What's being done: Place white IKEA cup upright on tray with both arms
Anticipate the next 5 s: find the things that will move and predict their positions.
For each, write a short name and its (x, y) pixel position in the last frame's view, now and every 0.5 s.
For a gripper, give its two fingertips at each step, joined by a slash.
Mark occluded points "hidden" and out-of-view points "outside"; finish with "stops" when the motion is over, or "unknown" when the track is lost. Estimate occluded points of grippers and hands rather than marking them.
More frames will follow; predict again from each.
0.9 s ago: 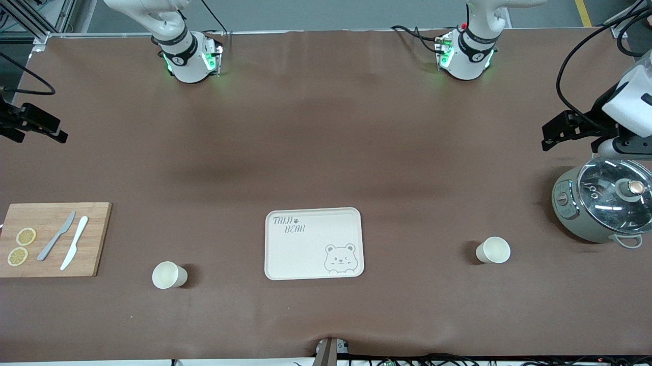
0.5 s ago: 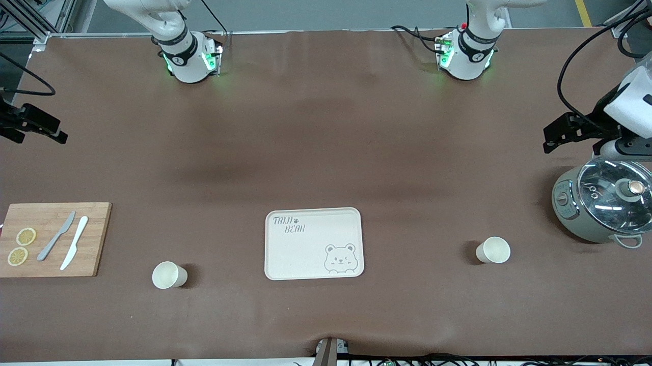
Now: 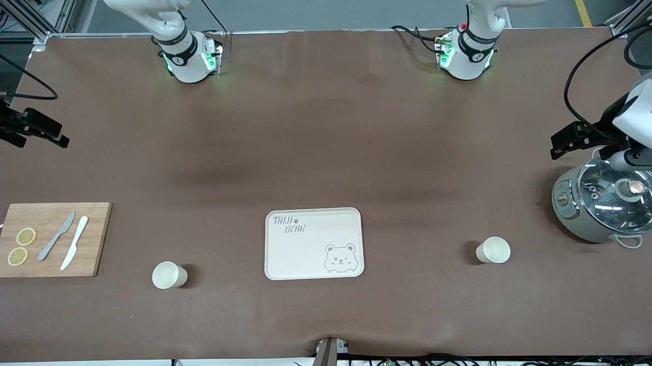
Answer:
white cup: (493, 250) (493, 250) (493, 250) (493, 250) (493, 250) (492, 249) (490, 249) (464, 248) (425, 242) (371, 223) (352, 223)
robot's left gripper: (553, 156)/(598, 157) (536, 206)/(577, 206) (515, 240)/(549, 239) (503, 251)/(534, 250) (491, 250)/(520, 250) (494, 249)/(506, 249) (499, 252)/(501, 252) (480, 255)/(481, 255) (435, 246)/(436, 247) (380, 227)/(381, 227) (358, 226)/(360, 227)
robot's right gripper: (28, 145)/(67, 145) (66, 194)/(105, 192) (85, 214)/(123, 212) (86, 222)/(123, 220) (97, 236)/(133, 233) (120, 251)/(152, 250) (130, 261)/(161, 260) (127, 274)/(157, 273) (136, 275)/(165, 274) (143, 277)/(172, 276) (154, 278)/(168, 277)

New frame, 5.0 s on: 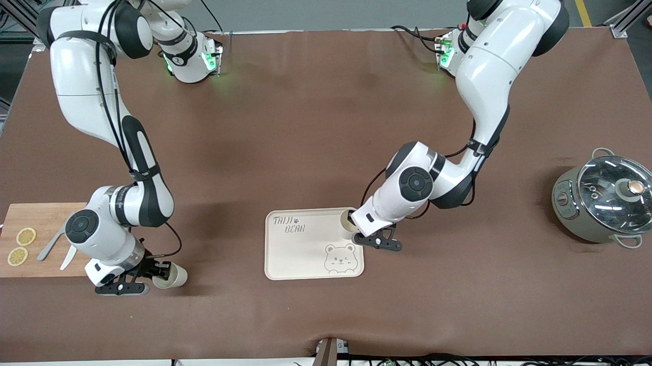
white cup: (169, 276) (194, 271) (219, 267) (244, 262) (267, 253) (280, 248) (288, 246) stops
robot's left gripper: (359, 227)/(360, 227) (356, 227)/(357, 227) (352, 227)/(363, 229) (345, 229)/(374, 235) (373, 237)/(406, 241) (428, 230)/(464, 231) (478, 213)/(517, 213) (533, 192)/(573, 189) (554, 173)/(596, 170) stops
robot's right gripper: (154, 278)/(167, 277) (163, 278)/(164, 278) (181, 273)/(182, 273) (235, 259)/(236, 260) (259, 249)/(261, 250) (272, 245)/(273, 245) (281, 245)/(282, 246) (279, 245)/(285, 247) (263, 244)/(289, 251) (223, 207)/(257, 215) (132, 145)/(173, 149)

